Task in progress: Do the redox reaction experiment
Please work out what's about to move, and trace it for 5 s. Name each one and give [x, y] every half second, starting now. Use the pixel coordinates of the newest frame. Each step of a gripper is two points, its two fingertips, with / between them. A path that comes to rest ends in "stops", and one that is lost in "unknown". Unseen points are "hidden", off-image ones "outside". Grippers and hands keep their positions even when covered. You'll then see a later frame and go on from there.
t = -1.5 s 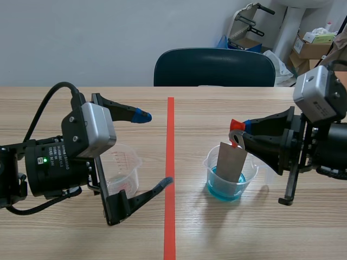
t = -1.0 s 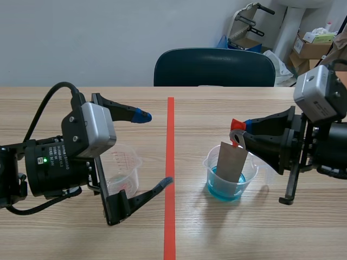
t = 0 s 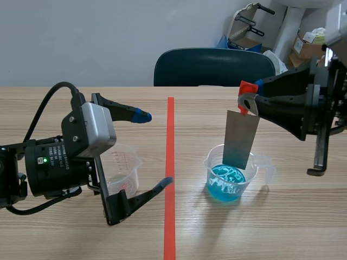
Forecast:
metal strip with red tape tab: [241, 130] [240, 115] [240, 101] [239, 89] stops
robot's right gripper: [245, 97]/[246, 96] [243, 78]/[243, 77] [244, 43]/[245, 42] stops

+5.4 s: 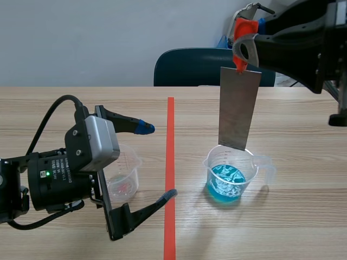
robot's left gripper: [147, 128]/[169, 181] [153, 143]/[162, 165] [159, 142]/[159, 142] [198, 136]/[198, 136] [209, 148]/[209, 148] [205, 141]/[205, 141] [192, 141]/[194, 144] [129, 115]/[148, 153] [76, 99]/[96, 158] [60, 93]/[73, 165] [76, 90]/[89, 164]

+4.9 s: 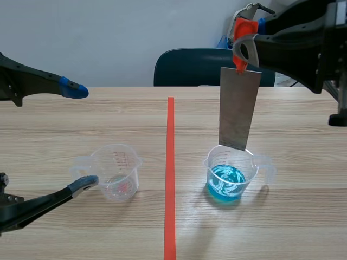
metal strip with red tape tab: [239, 90] [239, 90] [239, 90] [239, 90] [239, 90] [239, 90] [239, 90] [239, 90] [239, 90] [232, 86] [210, 81]
robot's left gripper: [75, 88]/[88, 164] [74, 88]/[90, 158] [80, 91]/[98, 158] [78, 91]/[96, 158] [36, 83]/[53, 150] [1, 87]/[17, 152] [5, 88]/[22, 152] [5, 88]/[22, 152] [9, 93]/[26, 155] stops
robot's right gripper: [242, 43]/[243, 42] [242, 43]/[243, 42] [242, 43]/[243, 42] [242, 43]/[243, 42] [242, 43]/[243, 42] [242, 43]/[243, 42] [242, 43]/[243, 42] [242, 43]/[243, 42] [242, 43]/[243, 42] [242, 43]/[243, 42] [215, 33]/[216, 31]

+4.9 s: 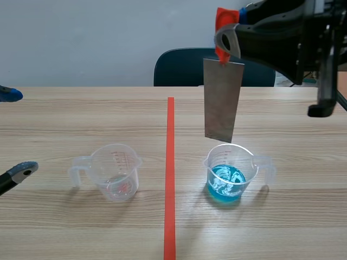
metal strip with red tape tab: [222, 81] [163, 81] [104, 82] [80, 85] [79, 90] [80, 96] stops
robot's left gripper: [8, 93]/[26, 154] [8, 93]/[26, 154] outside/[7, 154] outside outside outside stops
robot's right gripper: [227, 35]/[228, 34] [138, 23]/[139, 21] [68, 24]/[68, 23] [55, 38]/[56, 37] [56, 39]/[57, 38] [58, 49]/[58, 48] stops

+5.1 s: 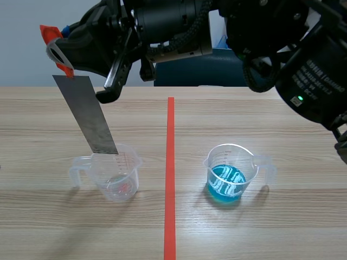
metal strip with red tape tab: [79, 96] [79, 99] [88, 124] [102, 141] [106, 145] [104, 149] [100, 155] [96, 163] stops
robot's right gripper: [56, 47]/[57, 46] [62, 51]/[63, 50] [69, 82]/[70, 81] [83, 109]/[84, 108] [92, 114]/[92, 113] [86, 124]/[86, 123] [82, 154]/[99, 106] [77, 154]/[96, 105] stops

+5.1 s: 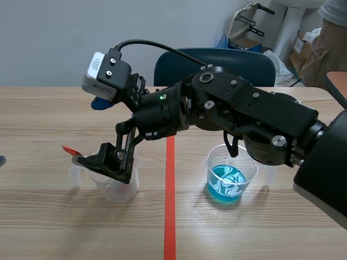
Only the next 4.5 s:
metal strip with red tape tab: [95, 164] [95, 164] [94, 167] [90, 173] [88, 177] stops
robot's left gripper: outside outside outside outside outside outside outside outside outside outside/[28, 133]
robot's right gripper: [77, 154]/[96, 105] [77, 154]/[96, 105] [77, 154]/[96, 105] [73, 157]/[90, 107] [53, 194]/[75, 137] [32, 144]/[75, 70] [194, 115]/[232, 75] [240, 140]/[285, 91] [244, 162]/[289, 110] [245, 164]/[289, 112]

